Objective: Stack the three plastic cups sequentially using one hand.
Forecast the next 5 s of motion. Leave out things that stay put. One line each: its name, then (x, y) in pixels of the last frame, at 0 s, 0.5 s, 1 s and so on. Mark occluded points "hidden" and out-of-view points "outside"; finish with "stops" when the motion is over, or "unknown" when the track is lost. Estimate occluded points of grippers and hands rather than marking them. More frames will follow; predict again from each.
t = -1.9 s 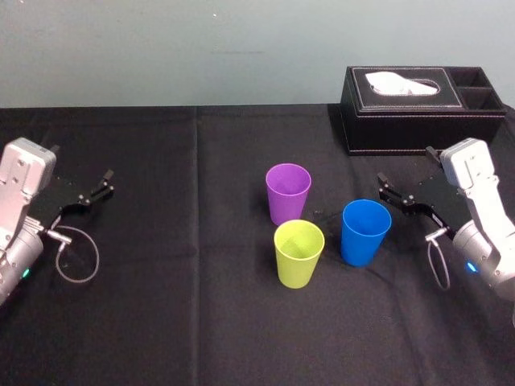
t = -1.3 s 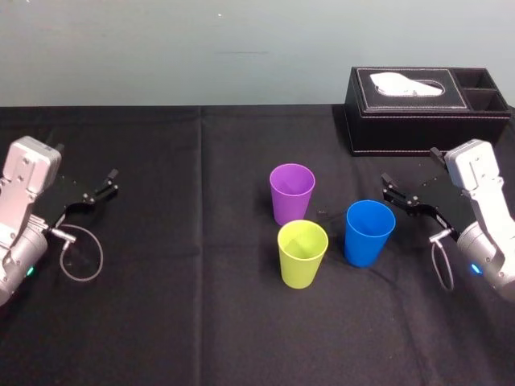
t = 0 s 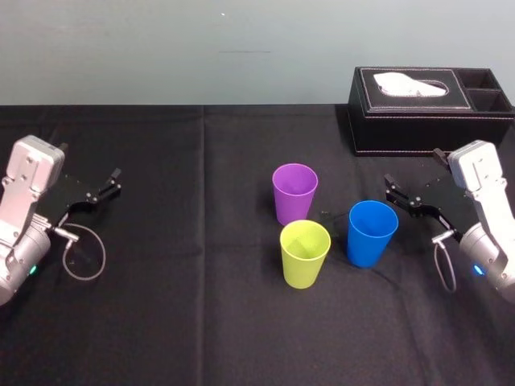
blue plastic cup: (371, 233) (371, 233) (371, 233) (371, 233) (371, 233) (371, 233) (371, 233) (371, 231) (369, 218) (367, 205) (356, 181)
robot's right gripper: (414, 170) (426, 165) (443, 203) (418, 258) (398, 248) (383, 240) (374, 229) (371, 225) (371, 225) (371, 211) (359, 172)

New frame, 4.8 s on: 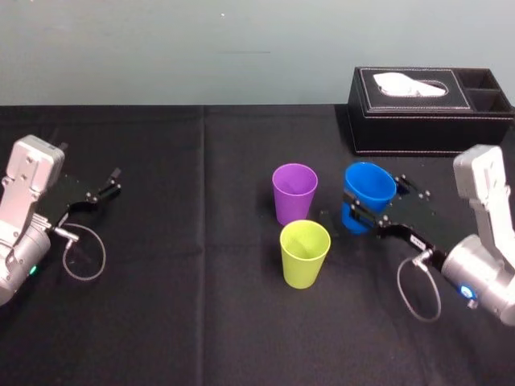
blue plastic cup: (366, 197) (341, 157) (319, 152) (300, 158) (294, 167) (291, 175) (293, 176) (295, 178) (297, 183) (299, 188) (300, 190)
robot's right gripper: (366, 187) (341, 145) (308, 139) (300, 147) (294, 159) (294, 168) (295, 169) (297, 169) (297, 170) (307, 162) (376, 202)

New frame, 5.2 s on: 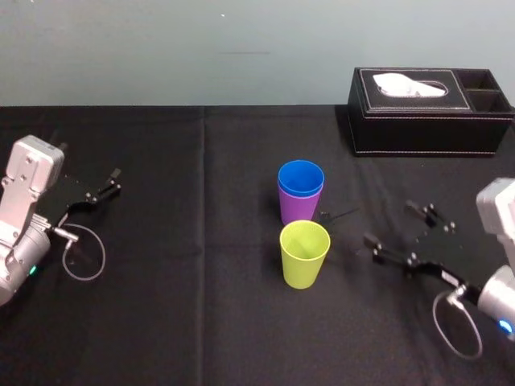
lime green plastic cup: (304, 253) (304, 253) (304, 253) (301, 252) (299, 250) (300, 249) (300, 249) (304, 239) (316, 195) (312, 146) (300, 143)
robot's right gripper: (391, 228) (367, 271) (333, 267) (310, 262) (303, 251) (298, 243) (298, 242) (298, 241) (314, 185) (311, 138) (299, 136)

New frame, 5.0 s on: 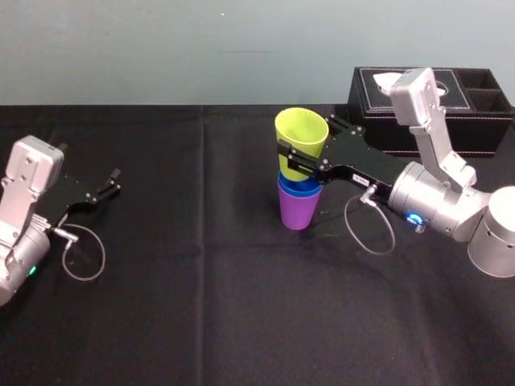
lime green plastic cup: (300, 143) (300, 151) (300, 159) (300, 166) (297, 169) (296, 176) (296, 184) stops
robot's right gripper: (299, 136) (301, 143) (301, 153) (298, 160) (298, 165) (298, 164) (299, 164) (346, 144) (388, 158) (381, 166) (381, 166)

